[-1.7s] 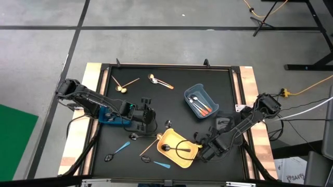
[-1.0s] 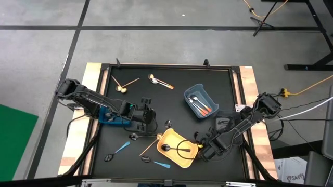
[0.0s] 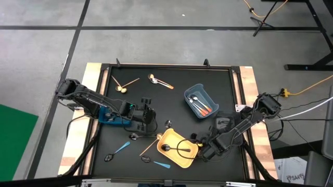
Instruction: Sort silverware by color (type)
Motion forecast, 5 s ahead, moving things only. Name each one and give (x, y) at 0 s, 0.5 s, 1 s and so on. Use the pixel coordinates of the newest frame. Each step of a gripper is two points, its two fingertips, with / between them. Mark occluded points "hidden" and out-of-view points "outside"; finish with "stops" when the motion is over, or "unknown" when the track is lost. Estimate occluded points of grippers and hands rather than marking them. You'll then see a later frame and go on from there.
black spoon: (202, 142) (194, 143) (185, 143) (178, 148) (178, 148) (179, 147) stops
left gripper: (153, 112)/(152, 124) (153, 112)/(152, 124) (153, 112)/(152, 124) (153, 112)/(152, 124) (153, 112)/(152, 124) (153, 112)/(152, 124) (153, 112)/(152, 124) (152, 114)/(151, 125) (148, 124)/(144, 135) (146, 129)/(142, 140) (145, 131)/(142, 139)
right gripper: (203, 141)/(202, 143) (194, 142)/(193, 144) (185, 142)/(184, 144) (179, 147)/(178, 149) (178, 147)/(178, 149) (179, 146)/(179, 148) (180, 145)/(179, 148) (180, 144)/(178, 149) stops

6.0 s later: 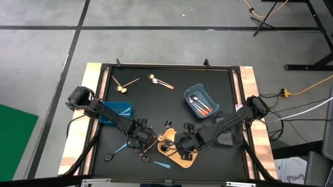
black spoon: (143, 137) (143, 136) (148, 132) (159, 135) (171, 140) (174, 141) (175, 144) (175, 145) (177, 144) stops
left gripper: (144, 136)/(143, 138) (144, 135)/(143, 137) (149, 131)/(148, 133) (160, 134)/(159, 136) (171, 139)/(170, 141) (174, 140)/(174, 142) (175, 143)/(174, 145) (175, 144)/(175, 146) (176, 142)/(173, 149) (172, 134)/(169, 141) (167, 125)/(164, 134)
right gripper: (181, 141)/(179, 148) (186, 136)/(184, 143) (198, 129)/(195, 136) (200, 121)/(197, 128) (199, 113)/(197, 120) stops

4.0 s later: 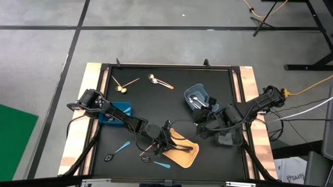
left gripper: (176, 142)/(173, 149) (172, 134)/(169, 141) (167, 125)/(164, 134) (155, 117)/(151, 127) (139, 114)/(135, 124) (125, 129)/(123, 139) (121, 139)/(123, 149) (120, 142)/(124, 152) (118, 144)/(123, 154) (119, 145)/(123, 153) (119, 146)/(122, 152)

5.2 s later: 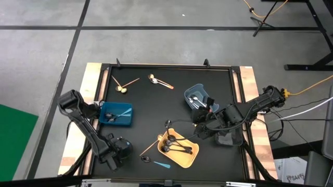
blue-handled spoon: (117, 152) (117, 152) (117, 151) (125, 145) (138, 135) (129, 111) (121, 112) (119, 113) stops
left gripper: (119, 147)/(122, 152) (120, 148)/(122, 151) (120, 148)/(122, 150) (128, 142)/(129, 144) (141, 133)/(141, 135) (132, 109)/(132, 111) (124, 110)/(124, 112) (122, 111)/(122, 113) stops

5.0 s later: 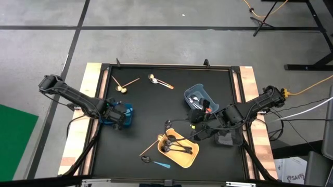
left gripper: (121, 111)/(123, 115) (122, 109)/(124, 117) (123, 108)/(126, 117) (128, 104)/(131, 114) (129, 103)/(133, 113) (129, 103)/(132, 113) (130, 104)/(133, 114) (132, 108)/(135, 118) (139, 124)/(141, 134) (144, 132)/(145, 141) (148, 137)/(149, 146)

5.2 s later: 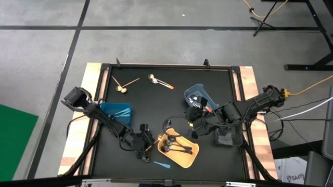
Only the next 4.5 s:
gold spoon: (151, 144) (151, 144) (151, 144) (152, 135) (155, 114) (158, 101) (160, 100) (160, 103) (160, 106) (160, 106)
left gripper: (149, 139)/(150, 148) (151, 141)/(152, 148) (151, 141)/(152, 145) (152, 133)/(153, 135) (155, 113)/(156, 115) (158, 100)/(159, 102) (159, 99)/(160, 102) (159, 102)/(160, 104) (159, 105)/(159, 107) (159, 106)/(159, 108)
right gripper: (188, 111)/(185, 117) (188, 111)/(185, 117) (188, 111)/(185, 117) (186, 110)/(184, 116) (182, 107)/(179, 113) (178, 103)/(176, 109) (173, 103)/(171, 108) (166, 106)/(164, 111) (160, 109)/(158, 113) (158, 110)/(157, 113)

